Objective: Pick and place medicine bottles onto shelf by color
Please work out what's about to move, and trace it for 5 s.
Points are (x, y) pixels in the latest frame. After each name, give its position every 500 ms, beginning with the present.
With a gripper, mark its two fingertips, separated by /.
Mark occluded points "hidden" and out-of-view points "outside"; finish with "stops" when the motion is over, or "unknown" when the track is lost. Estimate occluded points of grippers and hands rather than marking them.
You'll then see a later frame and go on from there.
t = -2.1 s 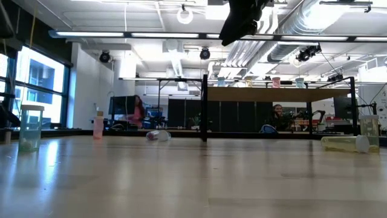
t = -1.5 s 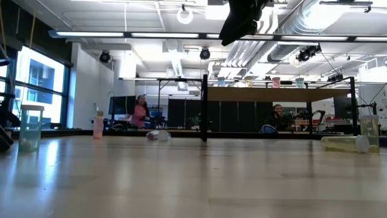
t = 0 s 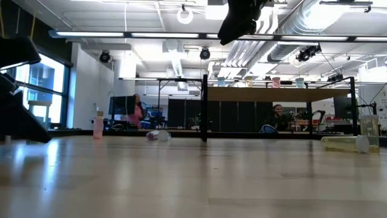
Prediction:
green medicine bottle with white cap: (38, 123) (84, 89) (131, 55) (162, 35) (172, 33) (181, 32) (183, 32) (184, 31) (184, 31) (192, 23) (202, 14)
robot's left gripper: (52, 136)/(53, 139) (83, 104)/(83, 106) (141, 63)/(140, 60) (179, 51)/(180, 46) (191, 44)/(192, 40) (193, 44)/(194, 41) (193, 45)/(194, 41) (193, 43)/(195, 40) (193, 43)/(195, 40) (193, 44)/(195, 40) (193, 44)/(196, 37)
robot's right gripper: (221, 38)/(223, 44) (221, 36)/(222, 42) (223, 18)/(219, 26) (216, 5)/(212, 15) outside/(199, 5) (185, 12)/(185, 21) (178, 15)/(179, 24) (178, 15)/(179, 24) (178, 17)/(178, 22) (179, 19)/(179, 23) (190, 11)/(191, 15)

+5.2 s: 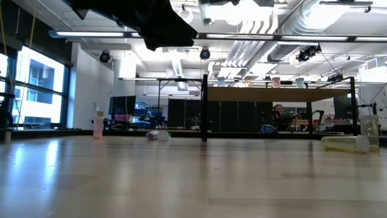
green medicine bottle with white cap: (206, 10) (239, 21) (273, 33) (297, 46) (309, 61) (309, 67) (309, 74) (308, 80) stops
robot's right gripper: outside/(202, 1) outside (277, 18)/(280, 20) (296, 40)/(301, 40) (305, 56)/(311, 56) (303, 67)/(309, 67) (304, 76)/(310, 76) (304, 77)/(310, 77) (302, 77)/(312, 77) (303, 75)/(314, 75) (304, 68)/(315, 68)

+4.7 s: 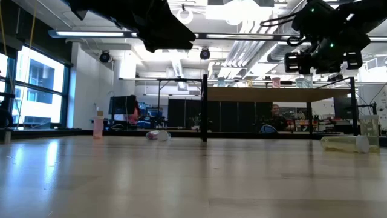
robot's left gripper: (192, 46)/(195, 39) (192, 46)/(195, 39) (192, 46)/(195, 40) (189, 52)/(193, 48) (188, 55)/(192, 52) (188, 55)/(192, 52) (188, 55)/(192, 52) (189, 53)/(194, 49) stops
robot's right gripper: (303, 73)/(314, 72) (303, 64)/(313, 64) (294, 48)/(304, 48) (281, 31)/(289, 31) (296, 50)/(299, 55) (334, 71)/(336, 76) (361, 85)/(358, 90) (359, 93)/(364, 96) (357, 107)/(364, 109) (363, 119)/(371, 121) (363, 119)/(369, 120)

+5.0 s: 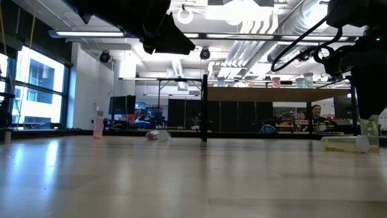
yellow medicine bottle with white cap: (369, 134) (371, 134) (348, 112) (309, 76) (274, 48) (261, 60) (254, 75) (254, 79) stops
robot's left gripper: (190, 52)/(194, 48) (190, 52)/(194, 48) (189, 53)/(194, 49) (186, 59)/(191, 57) (182, 71)/(186, 68) (173, 82)/(177, 79) stops
robot's right gripper: (363, 119)/(369, 120) (366, 119)/(370, 120) (354, 107)/(358, 109) (309, 63)/(312, 67) (276, 38)/(278, 41) (261, 50)/(264, 51) (253, 70)/(255, 71) (253, 71)/(256, 72) (254, 71)/(256, 72) (254, 74)/(257, 75) (255, 76)/(259, 77)

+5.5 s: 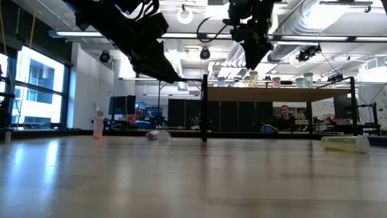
robot's left gripper: (174, 81)/(177, 79) (172, 79)/(176, 76) (149, 73)/(150, 68) (97, 73)/(83, 62) outside outside outside outside outside outside outside
robot's right gripper: (249, 69)/(253, 70) (250, 53)/(253, 55) (259, 49)/(260, 52) (251, 40)/(252, 45) (248, 34)/(248, 41) (244, 26)/(244, 35) (241, 23)/(241, 32) stops

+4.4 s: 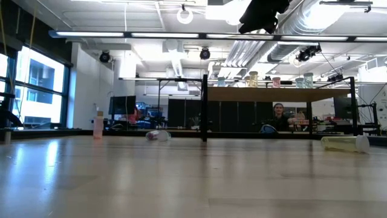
pink medicine bottle with white cap: hidden hidden (57, 127) (174, 91) (207, 77) (209, 79) (212, 77) (218, 66) stops
robot's left gripper: outside outside (65, 147)/(55, 146) (176, 107)/(173, 102) (209, 88)/(209, 85) (209, 88)/(210, 87) (212, 85)/(214, 84) (220, 72)/(222, 70) stops
robot's right gripper: (241, 23)/(241, 32) (241, 23)/(241, 32) (244, 25)/(243, 33) (254, 34)/(252, 41) (248, 32)/(245, 40) (227, 46)/(223, 52) (215, 45)/(211, 51) (212, 47)/(209, 52) (212, 48)/(210, 53) (215, 43)/(213, 48) (218, 45)/(216, 51)

